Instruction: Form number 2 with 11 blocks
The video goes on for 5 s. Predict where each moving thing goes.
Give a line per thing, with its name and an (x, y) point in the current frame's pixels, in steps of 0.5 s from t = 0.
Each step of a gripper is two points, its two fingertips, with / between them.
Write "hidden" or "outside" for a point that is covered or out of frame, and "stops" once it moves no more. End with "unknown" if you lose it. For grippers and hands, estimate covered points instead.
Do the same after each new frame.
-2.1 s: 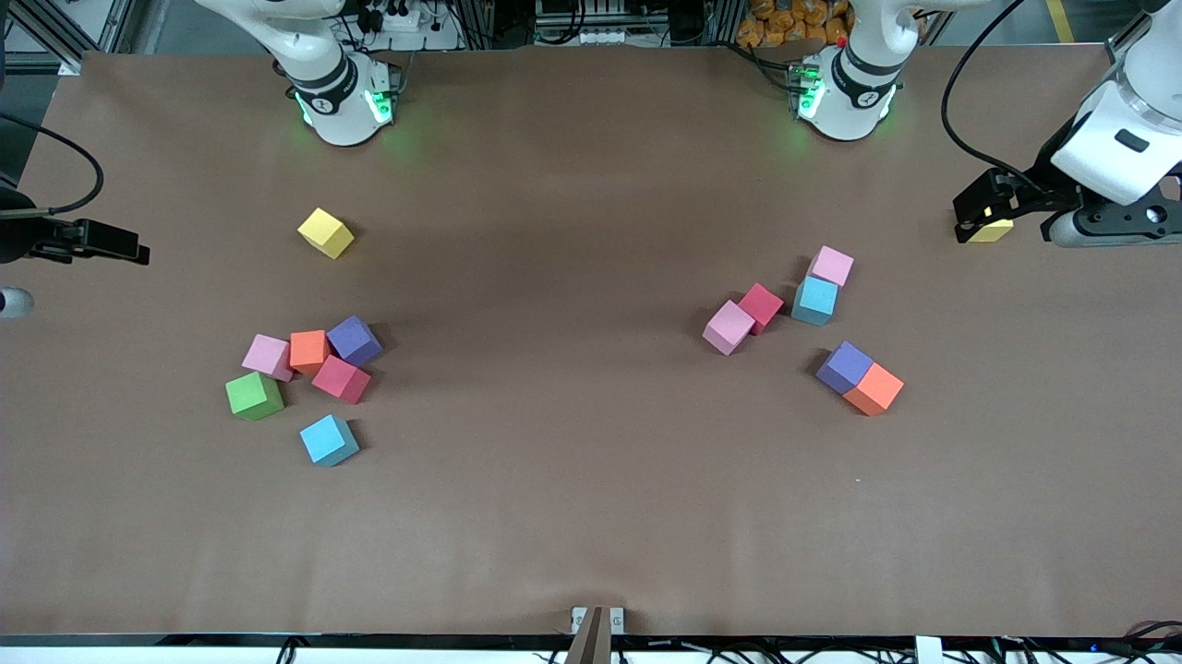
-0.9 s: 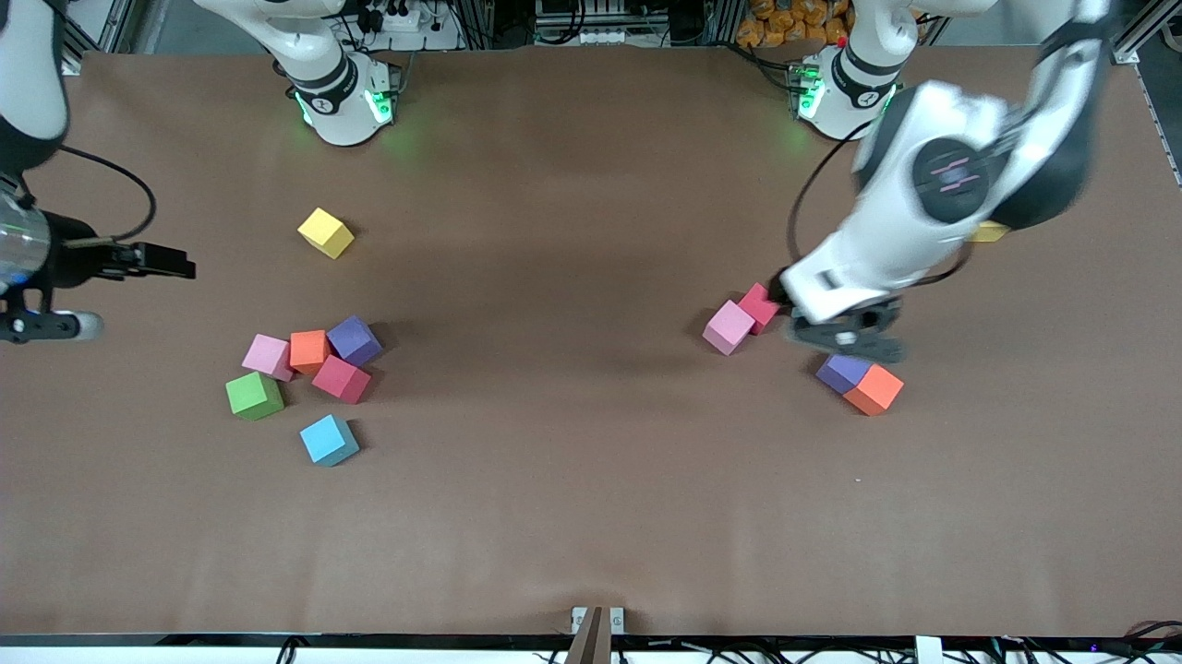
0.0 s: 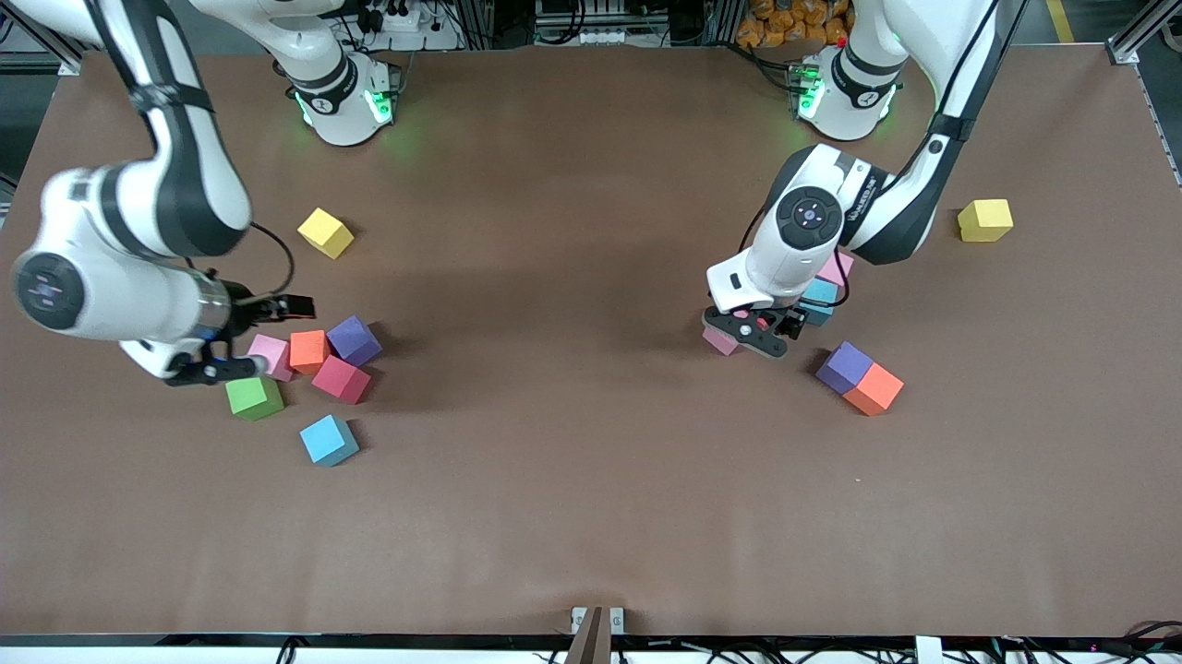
pink block: (728, 328) (728, 328) (728, 328) (725, 327) (717, 324) (659, 288) (610, 216) (604, 205) (598, 193) stops
purple block: (355, 341) (355, 341) (355, 341) (358, 342) (362, 343) (377, 341) (384, 339) (397, 336) (410, 332) (413, 320) (410, 295)
orange block: (310, 352) (310, 352) (310, 352) hidden hidden hidden hidden hidden hidden hidden (336, 325)
robot's left gripper: (725, 309)/(772, 333) (715, 309)/(760, 333) (710, 310)/(754, 333) (699, 311)/(740, 334) (699, 315)/(726, 330) (641, 277)/(670, 283) (593, 210)/(621, 208) (582, 185)/(609, 183) (582, 178)/(608, 178) (578, 188)/(603, 188) (576, 190)/(602, 188)
robot's right gripper: (256, 319)/(310, 312) (298, 346)/(344, 326) (317, 354)/(359, 329) (326, 359)/(366, 333) (337, 358)/(376, 333) (361, 349)/(399, 328) (367, 346)/(404, 325) (377, 345)/(401, 332) (396, 343)/(420, 331) (405, 327)/(430, 317) (397, 298)/(425, 292)

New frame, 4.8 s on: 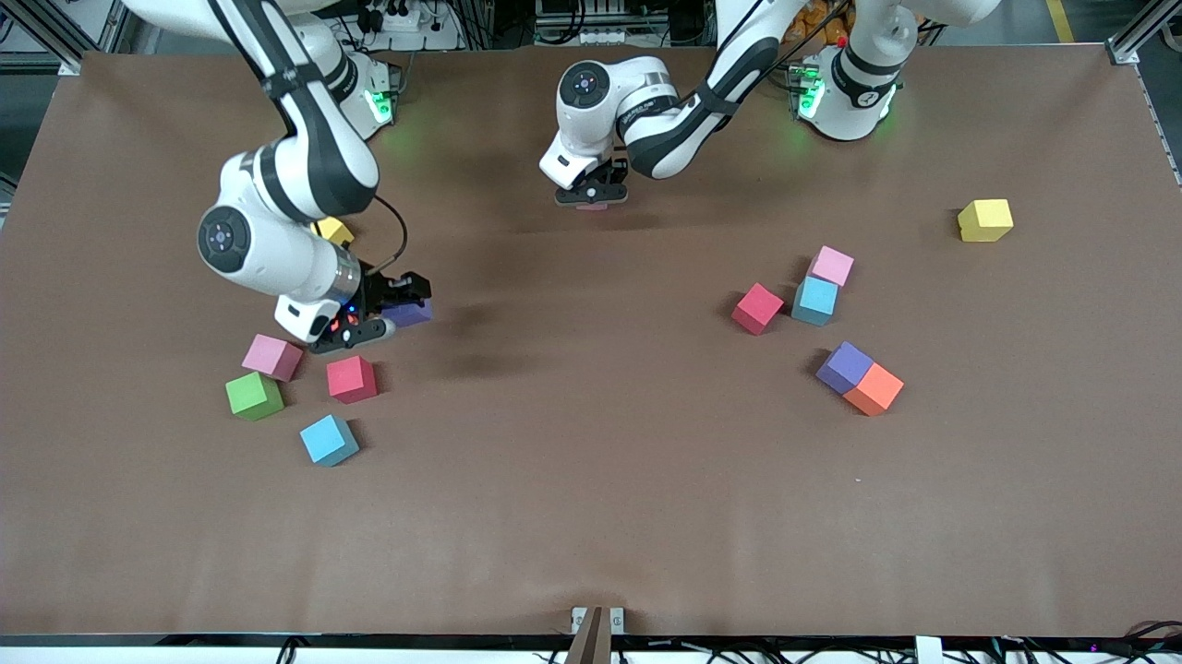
purple block: (406, 306) (416, 280) (447, 254) (484, 241) (521, 229) (540, 217) (555, 196) (560, 189) stops
red block: (757, 310) (757, 310) (757, 310) (757, 310) (757, 310) (757, 310) (756, 310) (751, 308) (745, 306) (738, 304) (705, 271)
robot's left gripper: (576, 190)/(602, 188) (568, 192)/(609, 188) (577, 192)/(623, 186) (635, 243)/(684, 234) (717, 296)/(770, 297) (737, 304)/(784, 323) (740, 296)/(785, 315) (738, 295)/(783, 314) (737, 300)/(773, 316) (725, 300)/(755, 306) (699, 274)/(727, 269)
robot's right gripper: (396, 310)/(423, 302) (406, 284)/(434, 277) (442, 269)/(468, 254) (455, 276)/(471, 251) (515, 245)/(522, 218) (543, 230)/(546, 206) (554, 207)/(557, 183) (560, 201)/(564, 178) (560, 204)/(564, 181) (563, 203)/(568, 180) (563, 210)/(570, 172)

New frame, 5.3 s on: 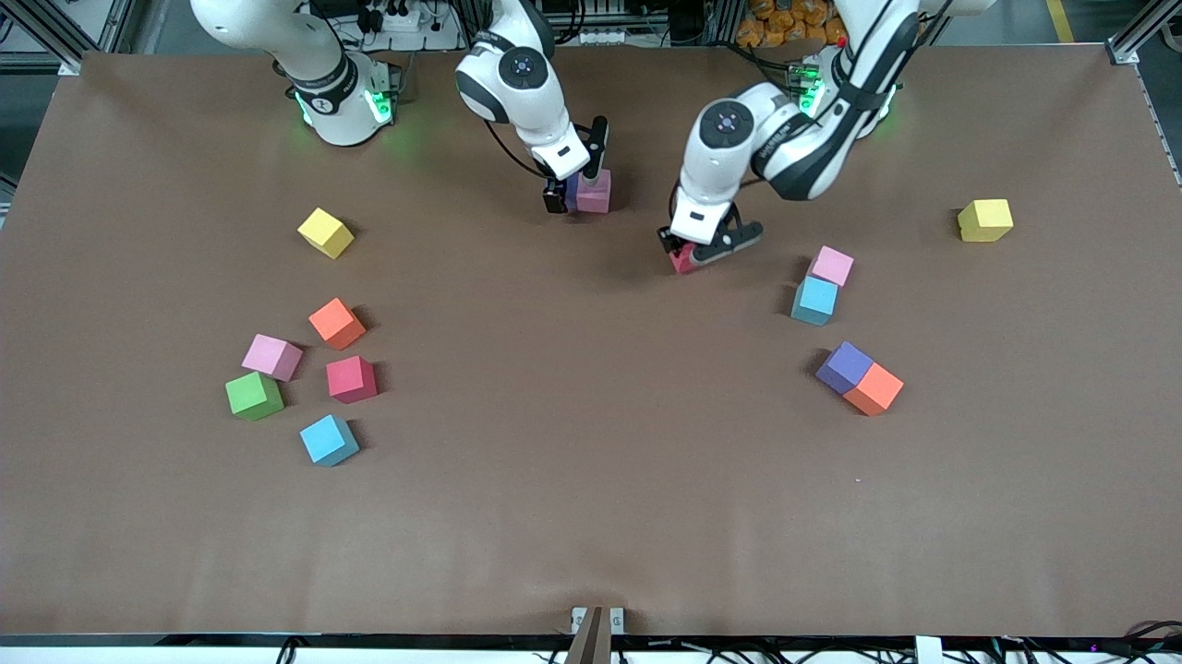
red block: (687, 253) (668, 229) (649, 205) (637, 195) stops
red block: (351, 380) (351, 380) (351, 380) (351, 380) (351, 380) (351, 380) (354, 380) (362, 384) (385, 384) (422, 370) (442, 352)
robot's left gripper: (675, 253)/(699, 241) (659, 231)/(675, 211) (645, 212)/(653, 188) (637, 207)/(641, 181) (632, 208)/(632, 182) (631, 203)/(630, 177) (631, 202)/(630, 176) (628, 202)/(628, 176) (628, 208)/(627, 182) (627, 207)/(626, 181) (628, 214)/(628, 172)
robot's right gripper: (562, 209)/(570, 171) (540, 209)/(551, 167) (435, 289)/(460, 243) (340, 347)/(381, 310) (309, 384)/(357, 361) (321, 385)/(367, 369) (331, 380)/(375, 366) (344, 379)/(372, 371) (373, 385)/(402, 377) (408, 363)/(437, 357) (429, 345)/(459, 340)

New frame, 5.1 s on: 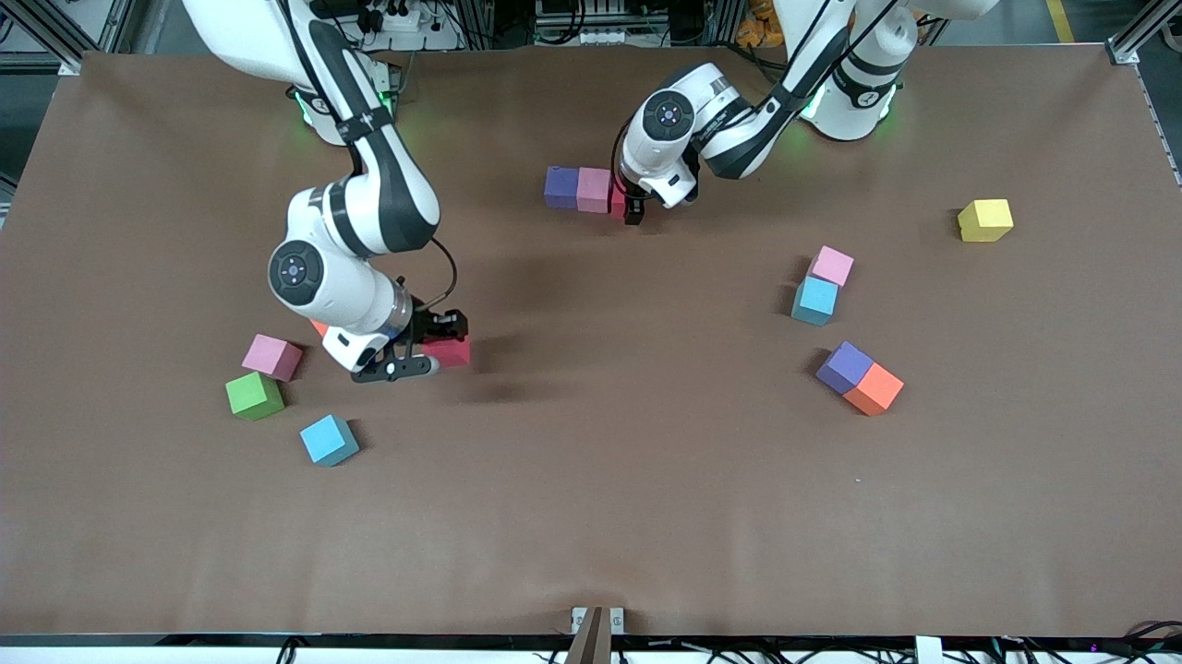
red block: (445, 349) (492, 309) (537, 284) (581, 259) (609, 248) (620, 239) (621, 232) stops
robot's left gripper: (627, 215)/(627, 172) (628, 216)/(632, 173) (637, 227)/(653, 184) (689, 274)/(723, 240) (741, 298)/(790, 281) (767, 299)/(819, 304) (789, 300)/(838, 314) (797, 294)/(844, 310) (800, 292)/(847, 306) (796, 291)/(841, 302) (803, 295)/(831, 302)
robot's right gripper: (431, 341)/(461, 336) (478, 302)/(508, 299) (518, 280)/(548, 280) (568, 248)/(597, 249) (602, 237)/(630, 239) (608, 232)/(636, 233) (609, 225)/(637, 226) (609, 221)/(636, 222) (607, 219)/(639, 220) (599, 227)/(643, 231) (549, 276)/(597, 277)

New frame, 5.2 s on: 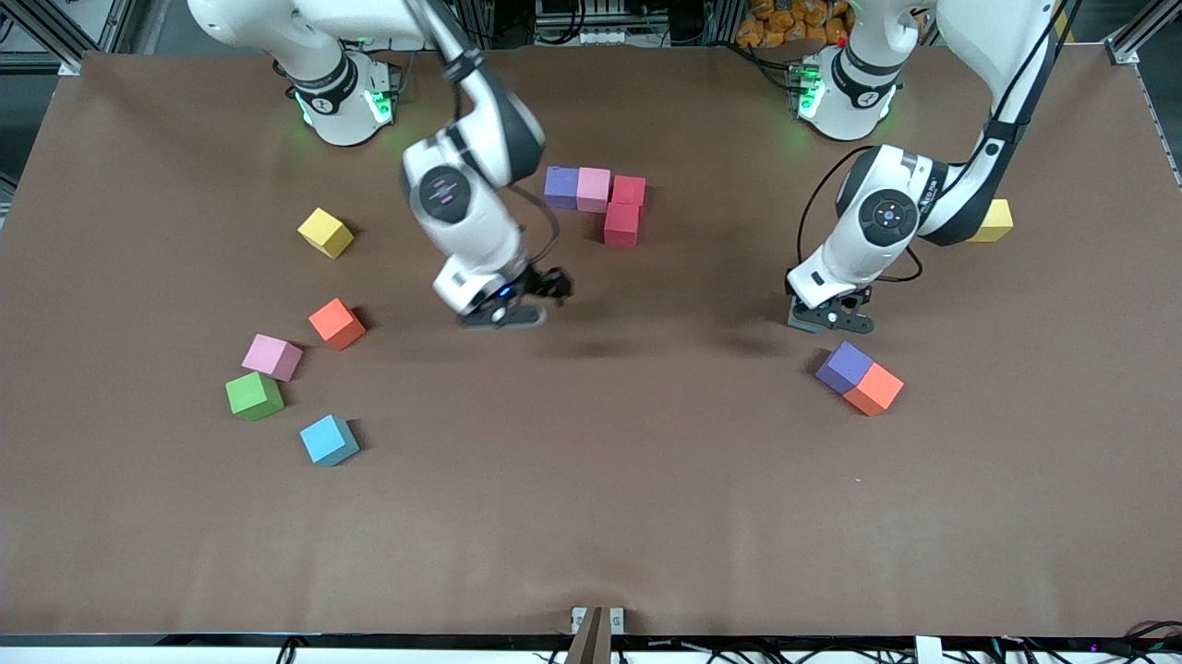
light blue block: (809, 308) (751, 310) (674, 295) (641, 283) (622, 272) (619, 265) (621, 262) stops
light blue block: (329, 441) (329, 441) (329, 441) (329, 441) (329, 441) (330, 442) (339, 444) (359, 428) (378, 410) (387, 395) (401, 380)
robot's left gripper: (799, 300)/(826, 306) (742, 300)/(769, 304) (663, 283)/(690, 287) (616, 268)/(642, 270) (608, 261)/(634, 262) (606, 257)/(631, 257) (607, 254)/(633, 255) (604, 249)/(629, 250) (603, 246)/(632, 248) (595, 244)/(640, 246) (605, 238)/(655, 237)
robot's right gripper: (511, 305)/(560, 301) (390, 378)/(438, 362) (320, 422)/(368, 397) (288, 448)/(335, 420) (301, 454)/(347, 429) (307, 454)/(347, 432) (322, 454)/(348, 439) (345, 440)/(370, 423) (363, 417)/(388, 399) (369, 405)/(394, 387) (386, 389)/(411, 371)

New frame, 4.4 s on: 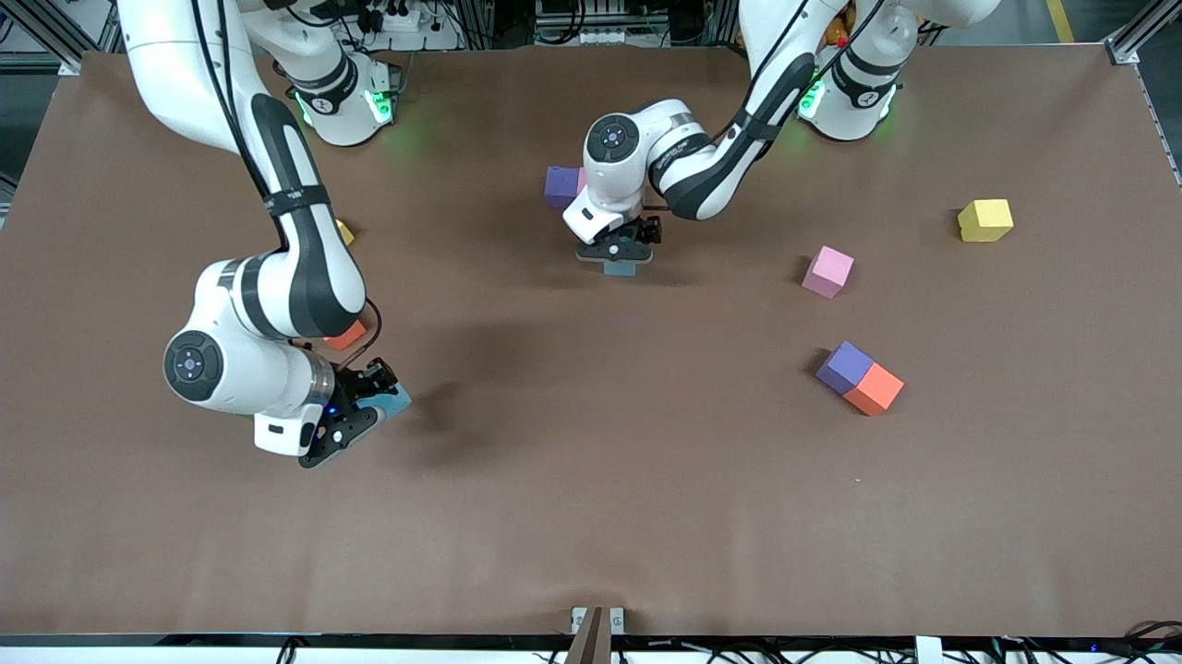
light blue block: (384, 398) (397, 384) (442, 352) (493, 315) (545, 279) (572, 253) (570, 258) (577, 259) (586, 257) stops
pink block: (827, 271) (827, 271) (827, 271) (827, 271) (827, 271) (827, 271) (827, 271) (827, 271) (825, 274) (809, 282) (762, 272)
robot's left gripper: (596, 244)/(641, 246) (599, 238)/(647, 238) (661, 262)/(714, 261) (758, 261)/(812, 269) (811, 253)/(860, 272) (816, 247)/(863, 264) (818, 250)/(864, 267) (810, 254)/(855, 271) (814, 260)/(842, 271) (800, 269)/(828, 279) (755, 258)/(785, 266)
robot's right gripper: (368, 408)/(393, 390) (378, 394)/(403, 376) (444, 350)/(466, 329) (515, 304)/(532, 281) (536, 284)/(548, 260) (568, 259)/(575, 236) (566, 270)/(571, 247) (576, 269)/(580, 247) (585, 266)/(589, 243) (590, 265)/(594, 242) (585, 274)/(593, 235)

